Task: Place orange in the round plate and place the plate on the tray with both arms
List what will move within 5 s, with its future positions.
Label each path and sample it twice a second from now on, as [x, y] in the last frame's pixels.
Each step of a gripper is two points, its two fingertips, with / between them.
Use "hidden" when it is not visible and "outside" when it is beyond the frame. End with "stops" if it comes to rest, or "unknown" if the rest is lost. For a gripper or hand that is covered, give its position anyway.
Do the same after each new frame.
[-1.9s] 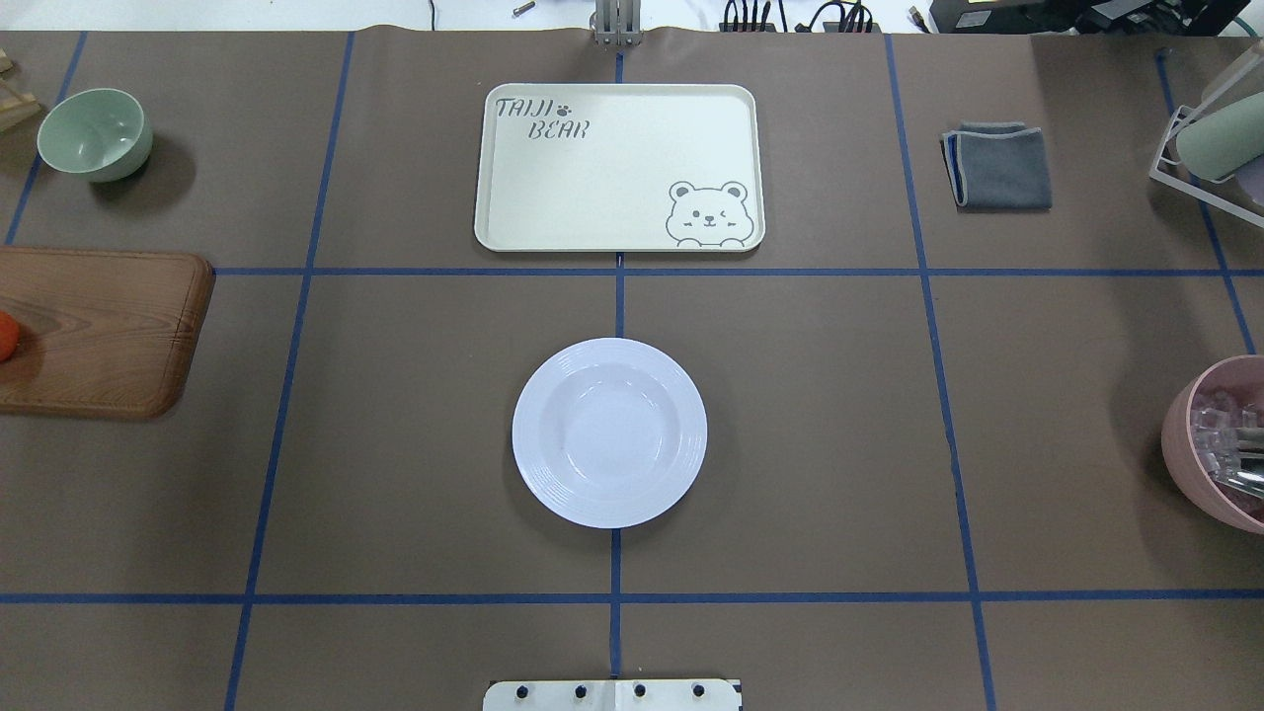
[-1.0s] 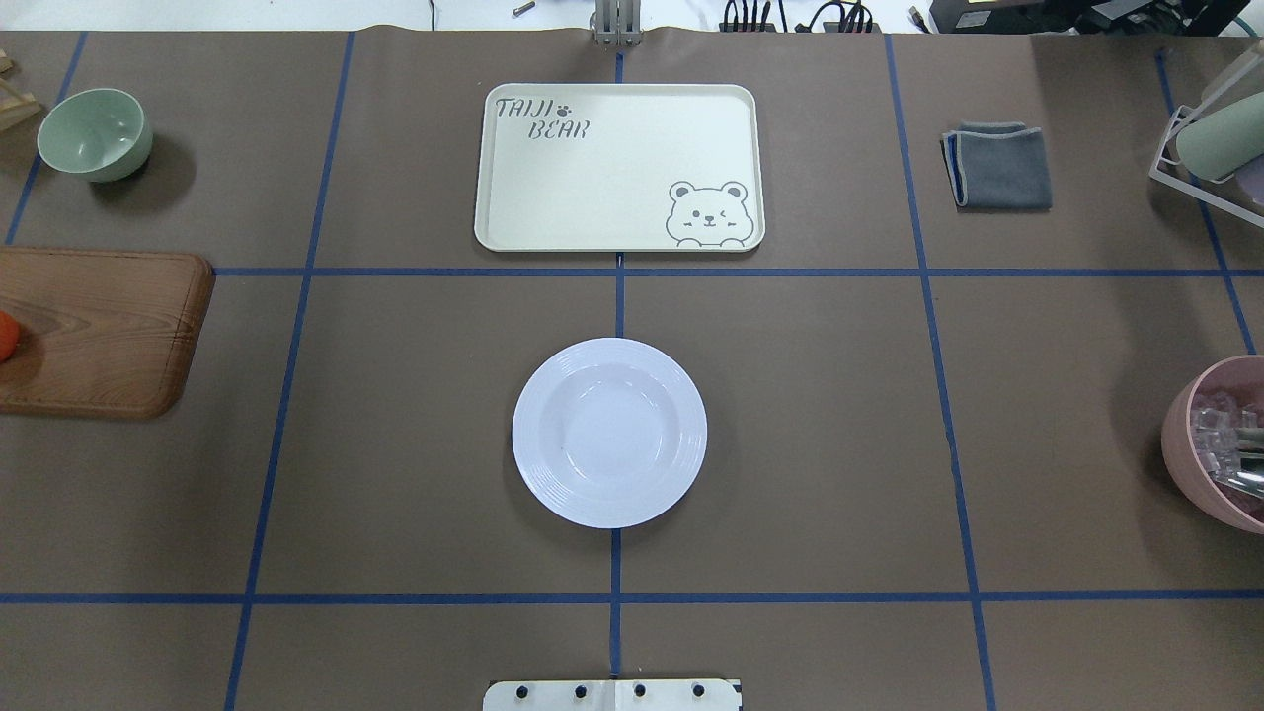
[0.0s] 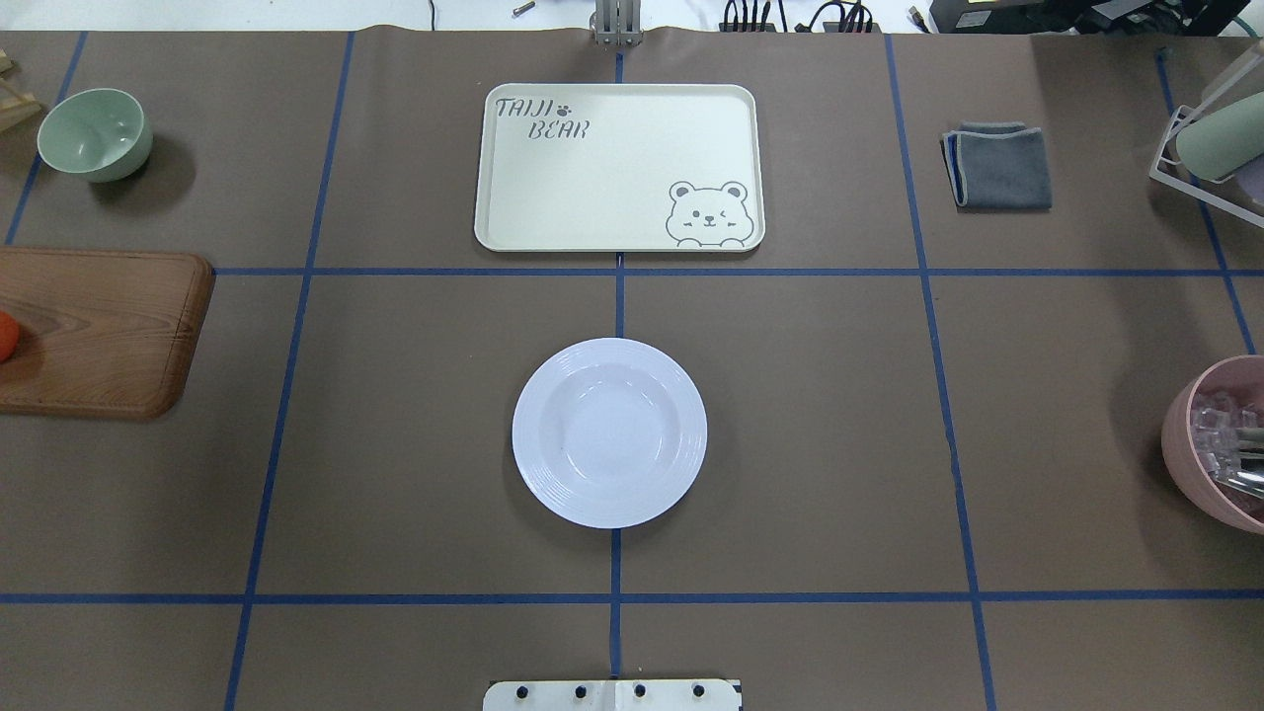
orange: [2, 336] [2, 336] [2, 336] [2, 336] [2, 336] [2, 336] [2, 336] [4, 333] [32, 273] [237, 199] [476, 291]
robot's left gripper: outside outside outside outside outside/[5, 317] outside/[10, 325] outside/[15, 328] outside/[23, 323] [27, 242]/[85, 241] [224, 196]/[284, 185] [461, 292]/[520, 270]

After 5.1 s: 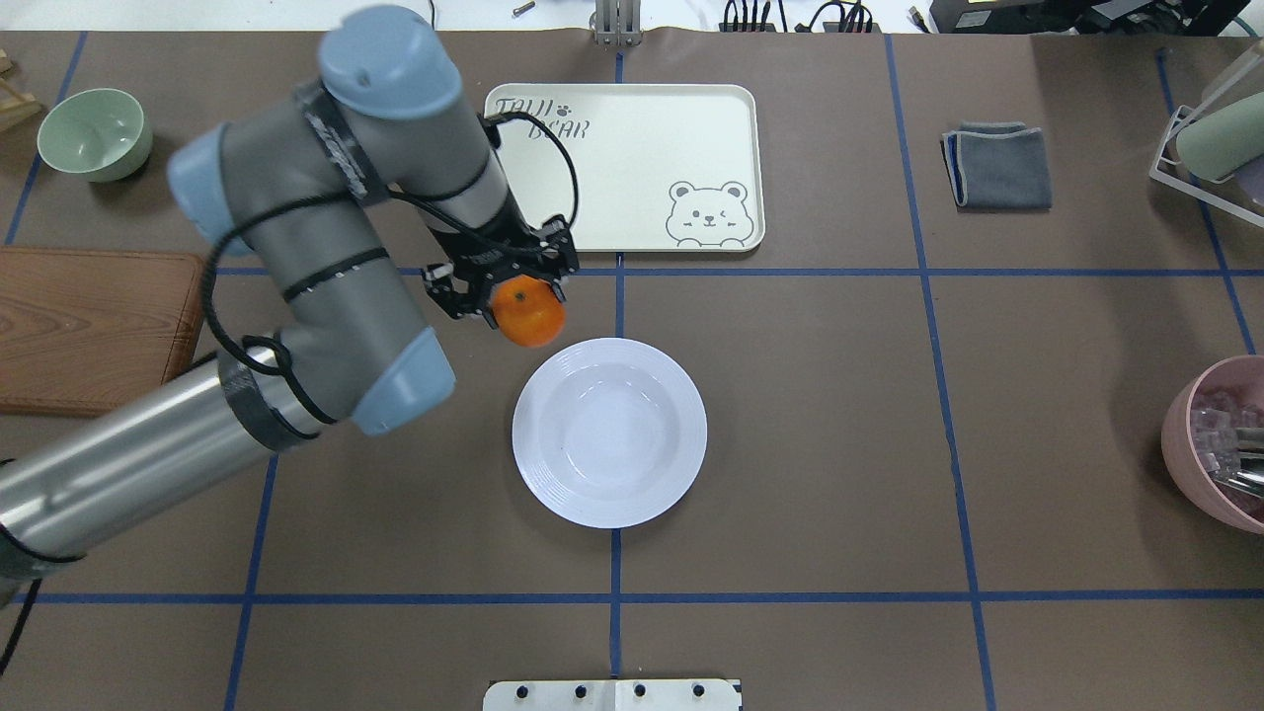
orange: [525, 310] [588, 383] [605, 418] [614, 430] stops
robot's left gripper: [494, 314]/[552, 292] [564, 392]/[620, 374] [573, 416]/[635, 397] [520, 379]/[595, 359] [349, 236]/[430, 231] [125, 160]/[212, 171] [21, 135]/[114, 144] [8, 147]/[100, 155] outside/[89, 167] stops
robot's right gripper: outside outside outside outside [1232, 217]/outside [1095, 222]/[1153, 239] [929, 253]/[986, 280] [801, 322]/[853, 351] [705, 362]/[759, 387] [666, 395]/[721, 416] [662, 410]/[717, 430]

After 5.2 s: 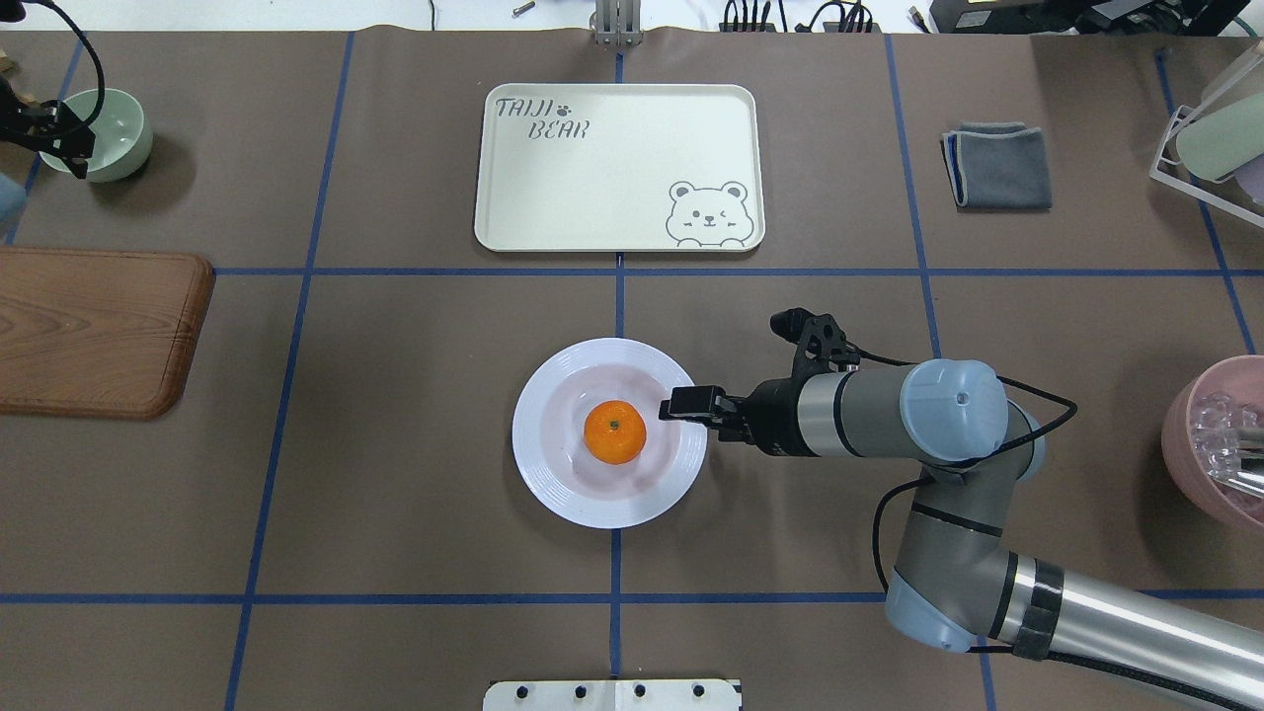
orange: [614, 431] [613, 431] [612, 431] [611, 431] [609, 431] [600, 429] [582, 425] [568, 423] [539, 415] [509, 400] [500, 356]
round white plate: [608, 433] [607, 433] [606, 433] [605, 433] [603, 433] [595, 432] [578, 428] [565, 425] [549, 421] [533, 410] [526, 367]
robot's right gripper: [658, 411]/[713, 431] [640, 411]/[696, 431] [633, 411]/[689, 431] [632, 411]/[688, 431] [622, 411]/[679, 431] [616, 411]/[670, 430] [610, 406]/[656, 425] [602, 400]/[636, 416] [605, 398]/[615, 403] [596, 387]/[598, 389] [590, 348]/[592, 350]

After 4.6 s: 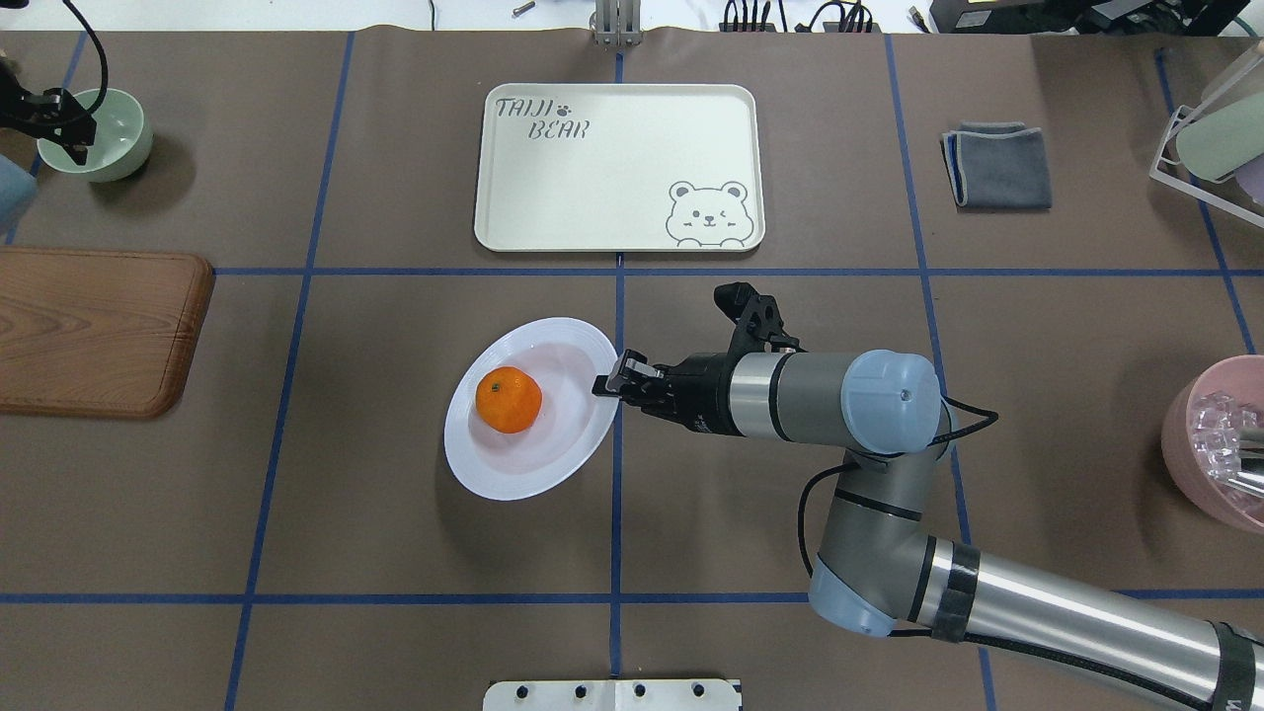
orange: [508, 399] [504, 346] [537, 245] [570, 136] [587, 106] [587, 113] [594, 120] stops
round white plate: [531, 409] [529, 356] [563, 259] [590, 146] [602, 112] [603, 121] [607, 134] stops
robot's right gripper: [594, 385]/[597, 387] [591, 340]/[594, 342] [644, 215]/[645, 218] [647, 122]/[649, 125] [653, 114]/[655, 117] [652, 127]/[654, 130] [665, 139]/[691, 172] [680, 142]/[731, 186] [799, 144]/[865, 164] [1020, 150]/[1091, 149] [1228, 186]/outside

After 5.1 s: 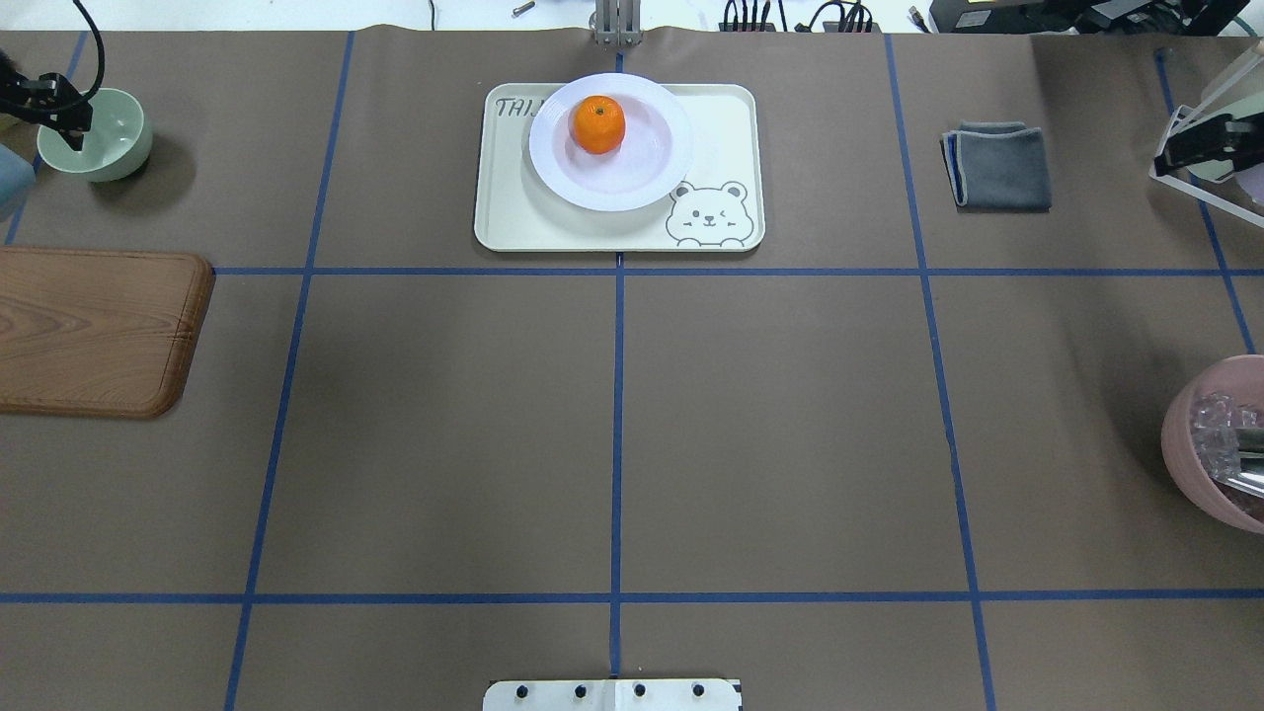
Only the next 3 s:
robot's left gripper: outside/[66, 145] outside/[1, 166] outside outside outside stops

